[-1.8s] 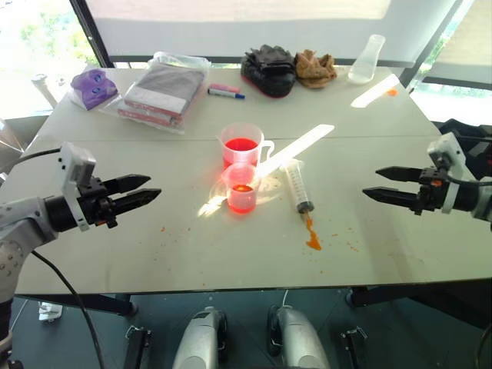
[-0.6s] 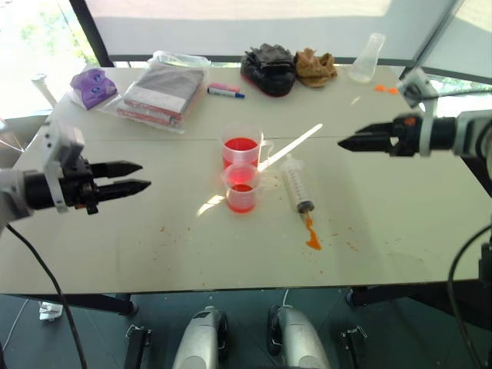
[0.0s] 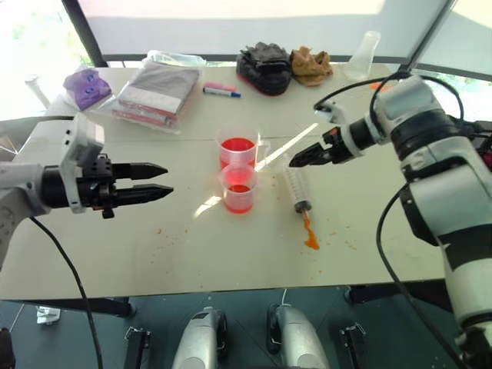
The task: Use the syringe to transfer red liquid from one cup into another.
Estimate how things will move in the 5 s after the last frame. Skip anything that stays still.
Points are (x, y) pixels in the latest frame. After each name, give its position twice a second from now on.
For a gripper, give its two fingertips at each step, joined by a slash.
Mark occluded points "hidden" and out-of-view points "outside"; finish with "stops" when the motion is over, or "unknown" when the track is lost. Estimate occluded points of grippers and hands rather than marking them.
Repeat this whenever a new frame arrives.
clear plastic syringe: (295, 186) (285, 188) (289, 135) (276, 85) (228, 75) (220, 83) (224, 95) (231, 104) (236, 106) (237, 105) (232, 102)
left gripper: (168, 171)/(174, 189) (165, 173)/(171, 191) (149, 136)/(158, 152) (138, 85)/(151, 101) (168, 20)/(182, 38) (198, 13)/(210, 32) (216, 37)/(223, 50) (228, 58)/(232, 66) (234, 61)/(236, 68) (232, 54)/(235, 62) (226, 43)/(232, 56)
right gripper: (289, 165)/(295, 158) (272, 185)/(278, 178) (275, 131)/(282, 124) (260, 80)/(272, 72) (211, 73)/(233, 61) (202, 84)/(226, 71) (208, 96)/(231, 84) (216, 106)/(237, 95) (221, 109)/(242, 100) (223, 113)/(244, 105) (218, 114)/(239, 105)

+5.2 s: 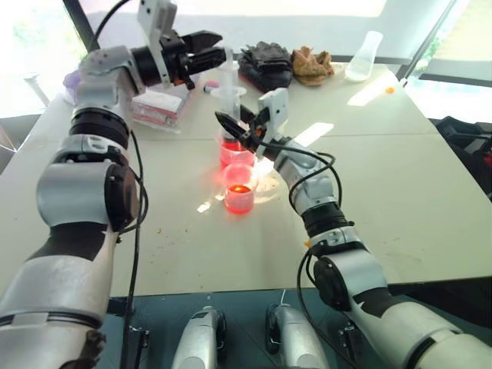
clear plastic syringe: (230, 101) (238, 98) (240, 85) (242, 91) (243, 102) (245, 112) (245, 116) (236, 133) (236, 138) (245, 122) (255, 102)
left gripper: (223, 37)/(231, 53) (184, 65)/(192, 81) (174, 59)/(184, 74) (177, 54)/(187, 69) (209, 52)/(214, 66) (240, 50)/(241, 62) (254, 49)/(254, 60) (247, 79)/(247, 88) (247, 88)/(248, 96) (224, 77)/(230, 89) (195, 62)/(206, 80)
right gripper: (215, 113)/(236, 105) (224, 107)/(246, 101) (222, 96)/(249, 88) (221, 106)/(250, 97) (224, 114)/(251, 105) (226, 123)/(252, 114) (228, 126)/(253, 116) (218, 138)/(243, 128) (218, 136)/(244, 125) (226, 121)/(253, 110) (235, 102)/(263, 92)

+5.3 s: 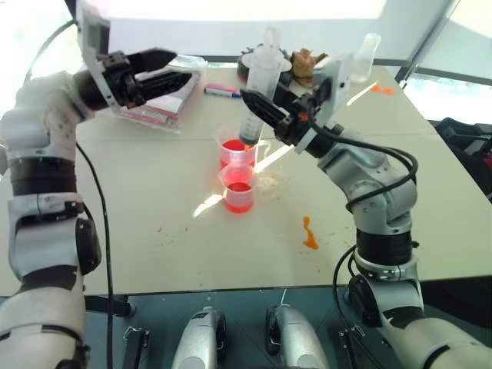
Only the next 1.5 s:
clear plastic syringe: (261, 90) (288, 125) (309, 166) (307, 194)
left gripper: (177, 54)/(192, 75) (172, 96)/(188, 113) (172, 129)/(190, 145) (171, 161)/(188, 177)
right gripper: (240, 91)/(269, 81) (270, 120)/(289, 112) (293, 157)/(302, 150) (291, 188)/(298, 181)

